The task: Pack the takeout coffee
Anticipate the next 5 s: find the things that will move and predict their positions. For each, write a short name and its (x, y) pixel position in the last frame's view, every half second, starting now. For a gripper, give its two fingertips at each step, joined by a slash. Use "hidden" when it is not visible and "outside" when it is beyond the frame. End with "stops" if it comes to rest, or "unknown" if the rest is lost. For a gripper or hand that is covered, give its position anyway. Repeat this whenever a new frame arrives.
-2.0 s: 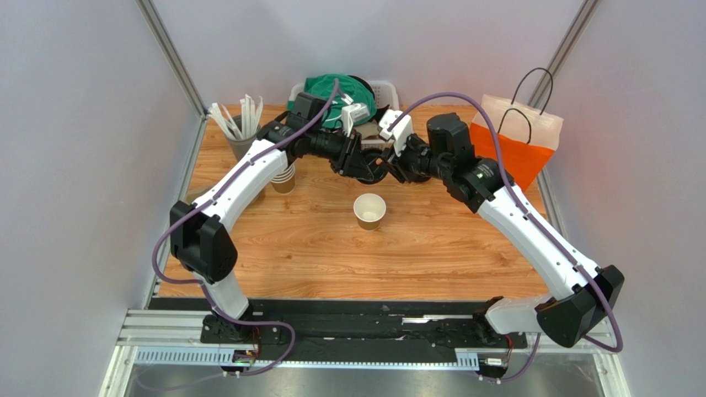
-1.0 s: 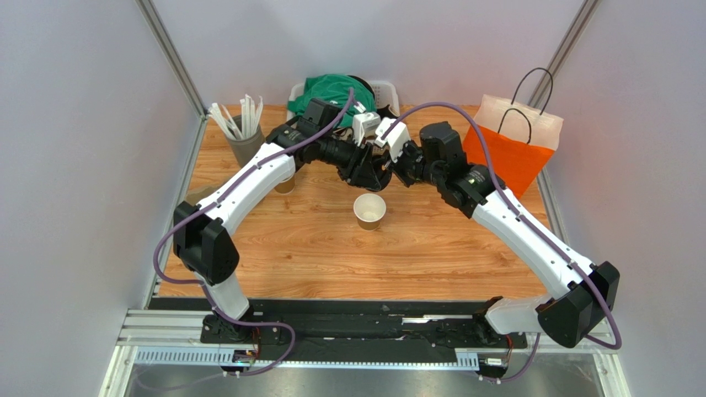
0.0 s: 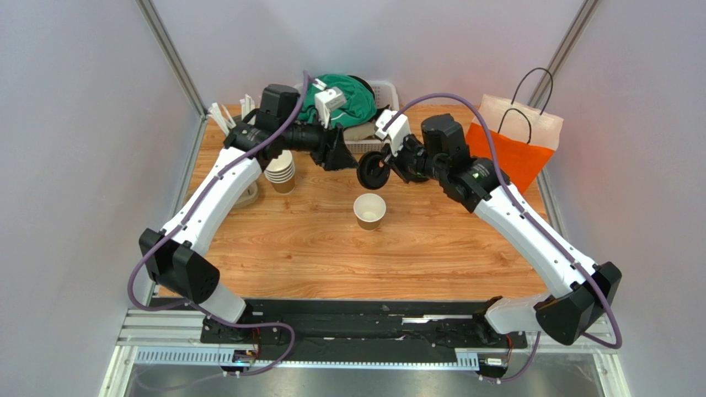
black coffee lid: (373, 170) (371, 177) (374, 206) stops
robot's left gripper: (349, 154)/(358, 164) (317, 142)/(329, 151) (271, 135)/(295, 143) (266, 137)/(291, 147) (265, 136)/(291, 146) (267, 137)/(292, 147) (267, 138)/(292, 148) (268, 138)/(292, 148) (269, 138)/(294, 148) (293, 145)/(314, 157) (342, 177)/(358, 189)
robot's right gripper: (383, 161)/(384, 160) (379, 168)/(380, 167) (380, 195)/(380, 194) (375, 198)/(375, 197) (375, 196)/(375, 195) (373, 193)/(373, 192) (373, 194)/(374, 193) (375, 196)/(375, 195) (372, 197)/(375, 190) (390, 182)/(399, 168) (405, 211)/(414, 198)

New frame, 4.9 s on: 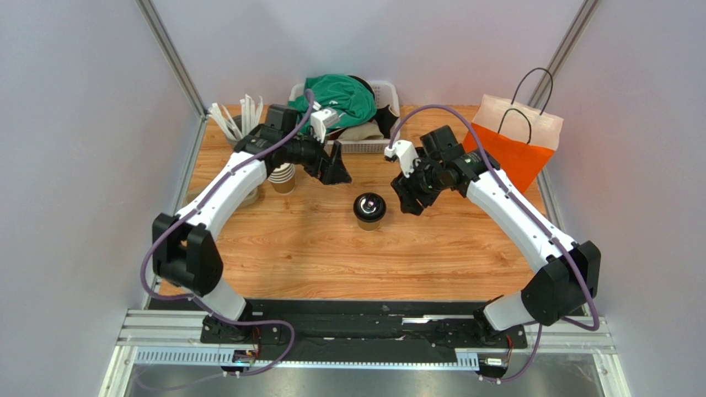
robot's left gripper: (335, 167)/(352, 180) (354, 190)/(369, 202) (355, 193)/(370, 204) (356, 194)/(371, 205) (362, 197)/(372, 205) (359, 198)/(369, 205) (350, 198)/(361, 202) stops
robot's right gripper: (403, 210)/(413, 197) (408, 209)/(418, 196) (409, 209)/(418, 196) (409, 209)/(418, 197) (406, 210)/(415, 198) (400, 208)/(410, 198) (381, 208)/(392, 204) (375, 206)/(381, 206) (375, 203)/(379, 203) (374, 203)/(378, 204) (378, 196)/(386, 193)

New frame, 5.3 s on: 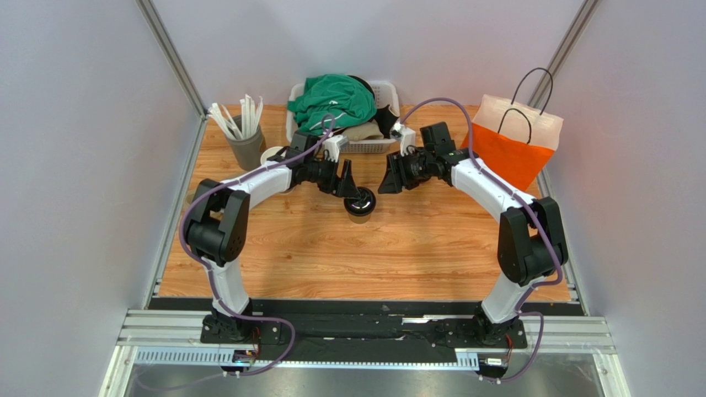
black coffee lid: (360, 201) (357, 201) (357, 202) (357, 202) (356, 202) (356, 202) (356, 202) (355, 203) (350, 205) (348, 212) (347, 212)
brown paper cup: (360, 207) (357, 207) (357, 208) (357, 208) (356, 208) (356, 208) (356, 208) (355, 210) (351, 215) stops
robot's left gripper: (346, 192)/(360, 197) (343, 191)/(358, 197) (346, 194)/(358, 200) (348, 195)/(358, 199) (347, 194)/(359, 200) (347, 185)/(359, 192) (345, 188)/(355, 195) (348, 192)/(357, 198) (349, 192)/(357, 198) (348, 185)/(357, 193) (325, 179)/(339, 193)
robot's right gripper: (379, 191)/(387, 187) (371, 192)/(380, 186) (366, 200)/(374, 194) (365, 198)/(370, 195) (363, 201)/(372, 193) (366, 200)/(375, 192) (368, 198)/(376, 190) (368, 201)/(375, 194) (364, 203)/(371, 196) (363, 204)/(370, 197) (368, 193)/(379, 180)

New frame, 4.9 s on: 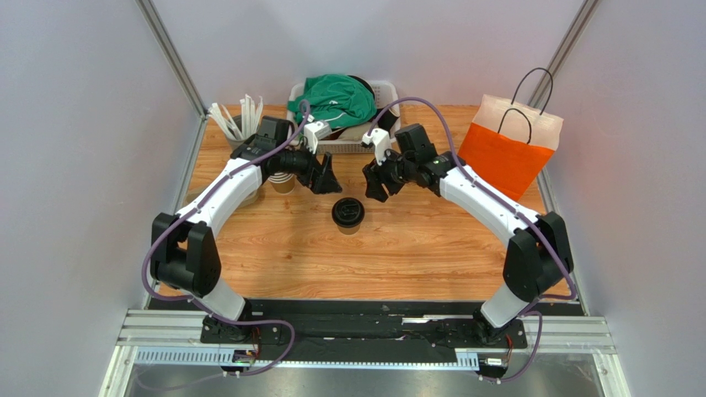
orange paper bag: (509, 147) (509, 147) (509, 147) (509, 147) (509, 147) (509, 147) (509, 151) (515, 173) (507, 184) stops
robot's left gripper: (329, 178)/(342, 190) (293, 190)/(312, 207) (252, 207)/(278, 229) stops
robot's right gripper: (367, 195)/(377, 182) (379, 186)/(391, 172) (416, 154)/(436, 138) (461, 128)/(484, 110) (472, 130)/(491, 112) (478, 142)/(492, 129) (480, 142)/(482, 141) (488, 151)/(489, 150) (481, 174)/(484, 169) (464, 176)/(478, 145) (410, 200)/(420, 175)

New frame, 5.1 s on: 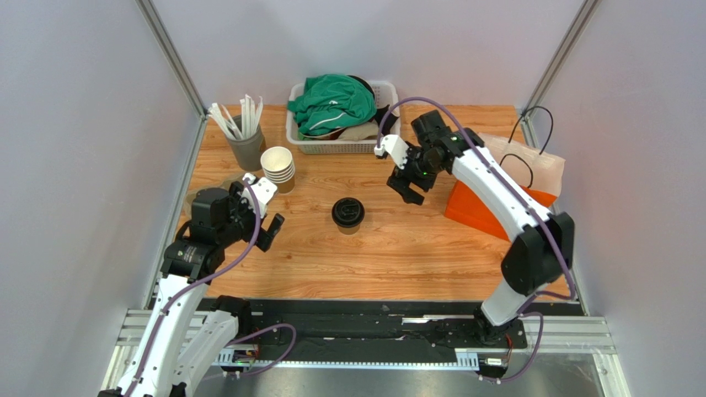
stack of black lids: (420, 164) (420, 164) (421, 163) (423, 150) (427, 136) hidden (427, 136) stops
robot's right gripper: (407, 201)/(417, 177) (403, 210)/(412, 190) (410, 207)/(419, 186) (412, 188)/(423, 167) (418, 172)/(431, 153) (409, 174)/(424, 154) (420, 167)/(440, 144) (453, 171)/(480, 152) (448, 160)/(473, 148) (456, 152)/(483, 141) (459, 161)/(484, 152)

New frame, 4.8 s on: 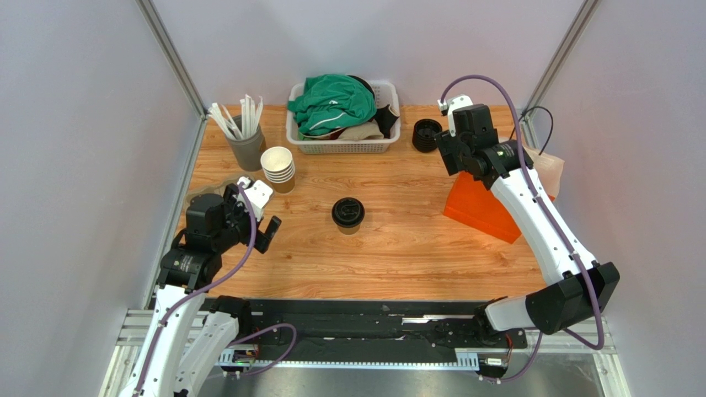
orange paper bag: (504, 185) (504, 185) (483, 182) (468, 180) (456, 183) (450, 186) stops
robot's right gripper: (457, 161)/(483, 151) (452, 163)/(470, 156) (445, 165)/(454, 161) (435, 180)/(440, 176) (425, 195)/(427, 192) (419, 201)/(428, 189) (385, 201)/(391, 184) (350, 209)/(358, 197) (352, 205)/(362, 196) (357, 208)/(365, 201) (357, 211)/(361, 207)

